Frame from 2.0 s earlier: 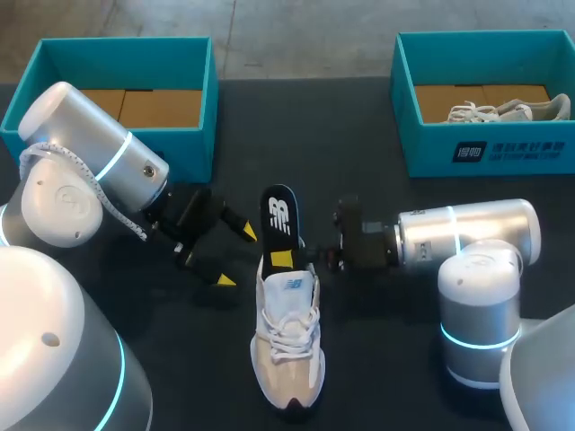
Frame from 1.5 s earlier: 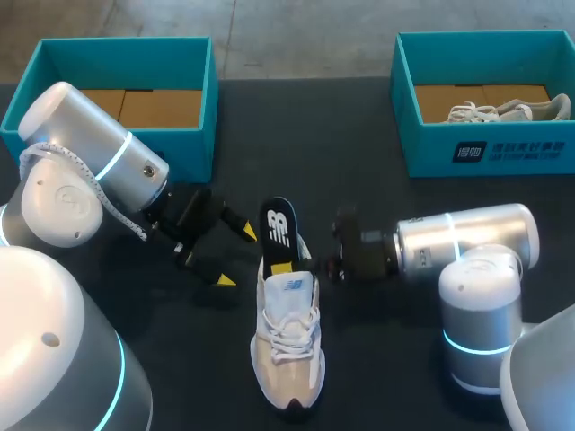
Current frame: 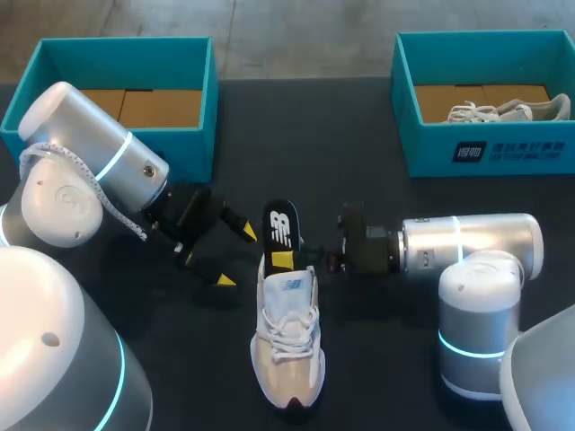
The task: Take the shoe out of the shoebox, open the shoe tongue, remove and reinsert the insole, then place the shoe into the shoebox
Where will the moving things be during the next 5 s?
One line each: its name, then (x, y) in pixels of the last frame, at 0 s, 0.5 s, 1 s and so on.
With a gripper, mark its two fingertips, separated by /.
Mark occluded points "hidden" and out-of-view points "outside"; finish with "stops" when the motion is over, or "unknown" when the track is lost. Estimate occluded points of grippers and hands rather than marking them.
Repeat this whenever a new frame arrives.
black insole: (285, 278) (284, 279) (284, 289) (284, 297) (285, 297) (286, 296) (284, 303) (284, 307) (285, 311) stops
robot's right gripper: (272, 260)/(275, 256) (273, 255)/(273, 254) (272, 268)/(272, 267) (271, 278)/(271, 278) (271, 274)/(273, 270) (271, 262)/(274, 258) (270, 263)/(271, 262) (268, 273)/(268, 273) (268, 281)/(269, 280) (266, 274)/(269, 269) (270, 265)/(272, 263)

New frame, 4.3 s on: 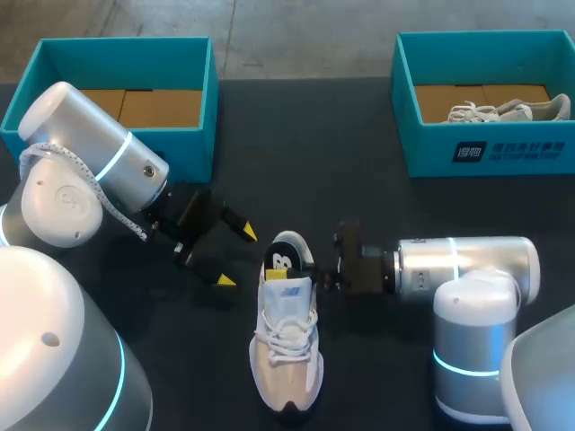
robot's right gripper: (266, 277)/(270, 272) (267, 267)/(271, 261) (271, 272)/(271, 271) (271, 277)/(272, 276) (271, 269)/(276, 262) (275, 260)/(281, 253) (283, 263)/(289, 256) (288, 259)/(295, 252) (291, 257)/(291, 257) (285, 264)/(285, 264) (284, 260)/(289, 255)

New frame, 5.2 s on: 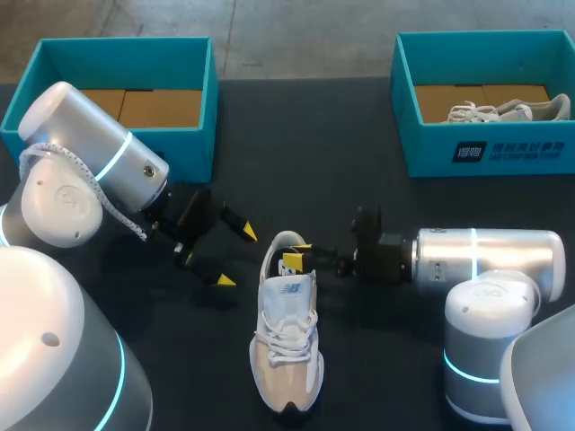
robot's left gripper: (251, 243)/(233, 282) (251, 243)/(233, 282) (251, 243)/(233, 282) (251, 243)/(233, 282) (251, 243)/(233, 282) (251, 243)/(233, 283) (240, 232)/(213, 271) (215, 223)/(178, 256) (186, 197)/(154, 233) (159, 185)/(140, 225) (152, 185)/(139, 227)
robot's right gripper: (283, 261)/(290, 254) (286, 257)/(293, 250) (292, 256)/(300, 249) (301, 252)/(310, 245) (310, 256)/(323, 248) (308, 252)/(320, 245) (309, 246)/(309, 246) (299, 247)/(299, 247) (287, 253)/(287, 253) (274, 257)/(274, 257) (274, 252)/(274, 252)

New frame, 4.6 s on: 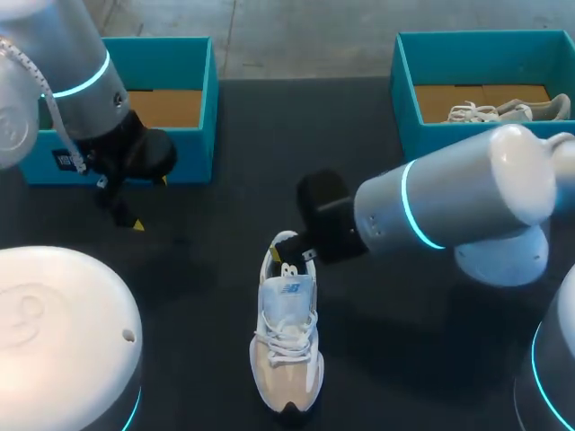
robot's left gripper: (159, 186)/(140, 227) (150, 184)/(142, 225) (144, 186)/(159, 220) (146, 185)/(161, 219) (147, 186)/(159, 221) (148, 192)/(142, 230) stops
robot's right gripper: (273, 255)/(273, 254) (276, 253)/(276, 253) (277, 256)/(277, 256) (275, 244)/(275, 244) (277, 246)/(277, 246) (278, 256)/(278, 256) (282, 256)/(282, 256) (285, 253)/(285, 253) (288, 261)/(288, 261) (285, 259)/(285, 259) (290, 263)/(290, 263)

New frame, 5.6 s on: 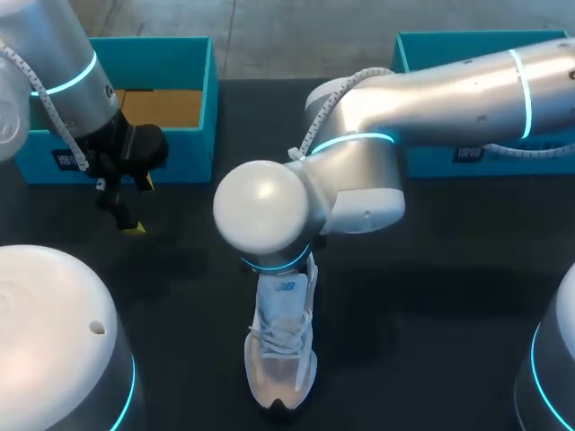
robot's left gripper: (147, 192)/(140, 230) (147, 192)/(140, 230) (147, 192)/(140, 230) (147, 192)/(140, 230) (148, 196)/(130, 234) (150, 197)/(127, 233) (160, 197)/(132, 233) (158, 195)/(129, 231) stops
robot's right gripper: (286, 264)/(286, 264) (286, 262)/(292, 260) (280, 271)/(295, 266) (278, 280)/(298, 274) (275, 282)/(300, 275) (268, 286)/(306, 274) (265, 289)/(304, 277) (261, 288)/(305, 275) (255, 288)/(304, 275) (252, 295)/(302, 281) (246, 301)/(295, 285)

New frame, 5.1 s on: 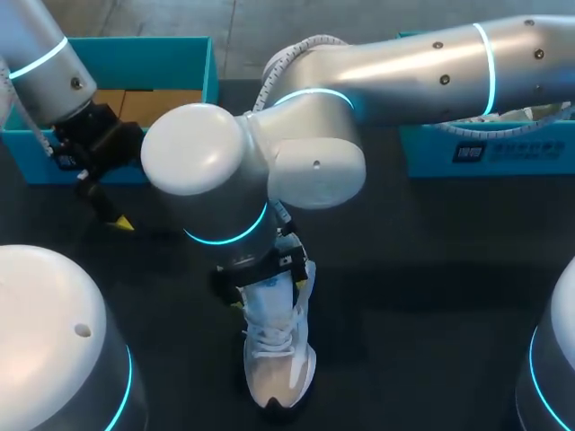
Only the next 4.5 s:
robot's right gripper: (244, 302)/(294, 285) (245, 304)/(295, 286) (256, 301)/(307, 281) (250, 310)/(302, 288) (249, 312)/(297, 293) (263, 312)/(293, 299) (267, 310)/(289, 301) (277, 296)/(284, 294) (286, 290)/(291, 289) (284, 290)/(292, 289)

